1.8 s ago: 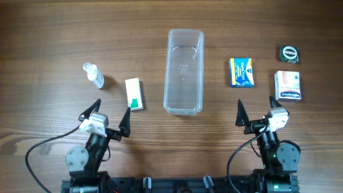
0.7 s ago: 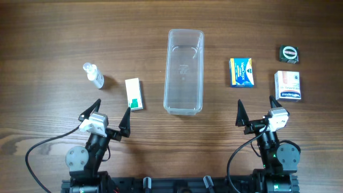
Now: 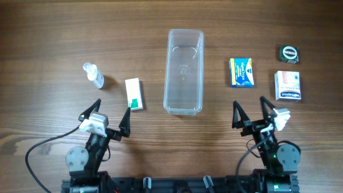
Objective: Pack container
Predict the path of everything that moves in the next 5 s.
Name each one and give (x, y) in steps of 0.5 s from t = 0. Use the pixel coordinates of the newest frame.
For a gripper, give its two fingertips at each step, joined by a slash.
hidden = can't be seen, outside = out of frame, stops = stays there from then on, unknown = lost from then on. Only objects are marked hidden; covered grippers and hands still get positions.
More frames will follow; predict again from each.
blue and yellow VapoDrops box: (241, 72) (241, 72) (241, 72) (241, 72) (241, 72) (241, 72) (241, 72) (241, 72) (241, 72) (242, 72) (226, 64)
robot's right gripper: (236, 102)/(259, 97) (230, 107)/(242, 100) (237, 82)/(258, 77) (239, 46)/(266, 50) (236, 65)/(261, 66) (238, 72)/(263, 73) (236, 72)/(260, 73) (231, 74)/(256, 72) (230, 78)/(254, 75) (232, 78)/(251, 76) (233, 78)/(250, 77)

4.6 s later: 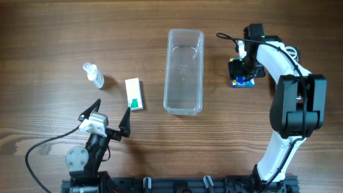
blue and yellow VapoDrops box: (242, 72) (223, 62) (203, 52) (184, 42) (186, 47) (185, 64) (184, 69) stops
robot's right gripper: (232, 78)/(251, 76) (232, 76)/(249, 75) (191, 49)/(211, 48) (175, 46)/(193, 48) (176, 52)/(195, 53) (176, 52)/(196, 53) (187, 75)/(188, 75) (184, 82)/(184, 82) (181, 79)/(181, 79) (184, 82)/(184, 82) (184, 83)/(184, 83)

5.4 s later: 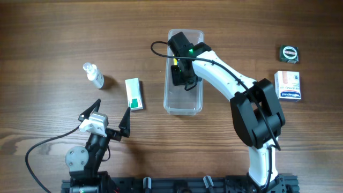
robot's right gripper: (182, 81)/(182, 81) (185, 86)/(185, 86) (183, 82)/(183, 82) (181, 79)/(181, 79) (184, 85)/(185, 85) (182, 81)/(182, 81) (183, 82)/(183, 82) (183, 80)/(183, 80) (184, 75)/(184, 75) (221, 54)/(249, 54) (274, 70)/(303, 73)

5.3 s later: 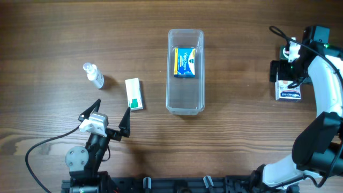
white Hansaplast box: (288, 86) (288, 86) (287, 86) (286, 86) (285, 87) (253, 73) (220, 57) (190, 45) (188, 50) (186, 53) (184, 53)
robot's right gripper: (272, 77)/(300, 79) (274, 79)/(300, 82) (276, 81)/(301, 85) (273, 85)/(298, 88) (274, 85)/(296, 89) (268, 60)/(285, 66) (204, 44)/(223, 42) (180, 49)/(198, 48) (175, 55)/(193, 55) stops

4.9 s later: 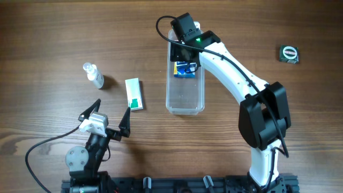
small dark green box: (289, 54) (289, 54) (289, 54) (289, 54) (289, 54) (289, 54) (289, 54) (289, 54) (274, 25) (199, 28) (195, 53)
robot's right gripper: (176, 53)/(195, 53) (211, 22)/(243, 18) (300, 28)/(334, 29) (281, 48)/(307, 51) (284, 48)/(309, 51) (279, 54)/(302, 57) (281, 54)/(298, 57) (282, 54)/(296, 57) (265, 26)/(280, 28) (193, 34)/(210, 31) (183, 50)/(200, 50)

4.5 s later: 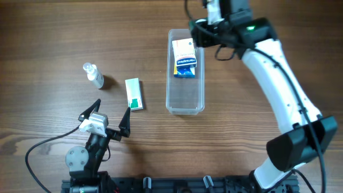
small dark green box: (199, 28) (195, 53) (191, 77) (190, 82) stops
robot's left gripper: (101, 100)/(128, 108) (101, 100)/(128, 108) (101, 100)/(128, 108) (101, 100)/(128, 108) (101, 100)/(128, 108) (101, 100)/(128, 108) (104, 100)/(131, 109) (134, 110)/(151, 138) (140, 77)/(147, 118) (129, 60)/(135, 103) (65, 30)/(82, 42)
robot's right gripper: (193, 34)/(210, 31) (183, 50)/(200, 50) (180, 49)/(199, 49) (212, 36)/(241, 39) (290, 48)/(314, 66) (296, 42)/(316, 64) (299, 34)/(319, 56) stops

